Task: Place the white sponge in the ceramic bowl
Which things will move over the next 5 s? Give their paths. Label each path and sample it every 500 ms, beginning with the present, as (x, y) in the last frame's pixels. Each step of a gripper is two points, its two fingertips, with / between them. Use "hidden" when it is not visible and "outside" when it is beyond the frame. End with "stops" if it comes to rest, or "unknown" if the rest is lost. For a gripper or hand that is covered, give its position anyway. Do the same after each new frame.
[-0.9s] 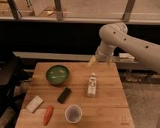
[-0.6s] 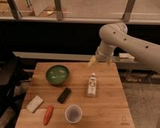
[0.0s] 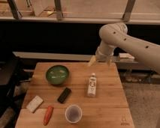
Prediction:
robot's right gripper: (90, 68)/(108, 67) (90, 68)/(108, 67) (90, 68)/(108, 67) (90, 68)/(108, 67) (81, 72)/(98, 69) (65, 79)/(81, 74) (54, 84)/(70, 78) (53, 84)/(70, 78) (44, 87)/(60, 80) (35, 92)/(50, 84) (29, 97)/(45, 87)

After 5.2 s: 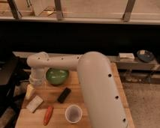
white sponge: (35, 104) (35, 104) (35, 104) (35, 104) (34, 104) (31, 109) (30, 103) (33, 96) (37, 89) (38, 88) (46, 78)
robot's right gripper: (28, 99)/(44, 89) (28, 99)/(43, 90) (28, 102)/(43, 93) (27, 105)/(42, 96) (30, 104)/(39, 99) (34, 103)/(35, 103) (32, 98)/(33, 97) (37, 91)/(38, 90) (41, 85)/(42, 85) (42, 83)/(43, 83) (49, 74)/(52, 74)

